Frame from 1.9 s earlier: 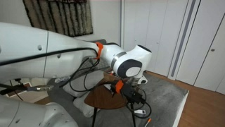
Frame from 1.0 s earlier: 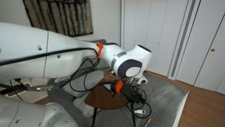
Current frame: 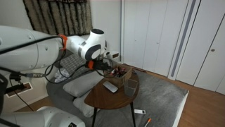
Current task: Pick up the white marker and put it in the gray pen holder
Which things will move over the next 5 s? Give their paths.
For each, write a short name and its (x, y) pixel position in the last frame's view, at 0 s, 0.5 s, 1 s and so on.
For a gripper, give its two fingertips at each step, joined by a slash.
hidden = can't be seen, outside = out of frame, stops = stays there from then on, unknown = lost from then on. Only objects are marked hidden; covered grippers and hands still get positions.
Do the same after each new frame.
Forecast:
gripper: (103, 72)/(93, 71) (103, 72)/(92, 70) (106, 70)/(96, 68) (111, 69)/(101, 67) (127, 69)/(117, 67) (129, 73)/(119, 71) (128, 71)/(118, 69) (128, 72)/(118, 70) (124, 68)/(114, 67) (121, 68)/(112, 67) (121, 68)/(112, 67)

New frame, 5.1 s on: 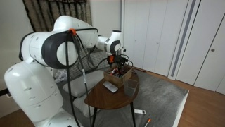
gripper: (121, 69)/(112, 68) (120, 74)/(111, 72) (122, 76)/(113, 74) (119, 78)/(111, 76) (119, 79)/(110, 77) (119, 81)/(113, 80) (118, 80)/(116, 80) (120, 73)/(119, 73) (120, 72)/(115, 72) (119, 75)/(110, 74) (121, 79)/(114, 77)

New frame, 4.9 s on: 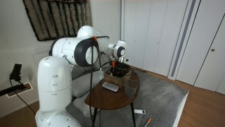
white marker: (113, 73) hidden hidden (115, 73) (114, 70) (113, 66) (114, 65) (118, 66) (123, 67) (132, 75) (130, 89)
gripper: (121, 79)/(114, 77) (120, 78)/(112, 77) (115, 79)/(112, 79) (116, 77)/(114, 76) (115, 68)/(113, 68) (114, 64)/(112, 63) (114, 63)/(112, 63) (119, 59)/(117, 59) (124, 67)/(122, 66) (132, 73)/(130, 73) (136, 75)/(129, 74)

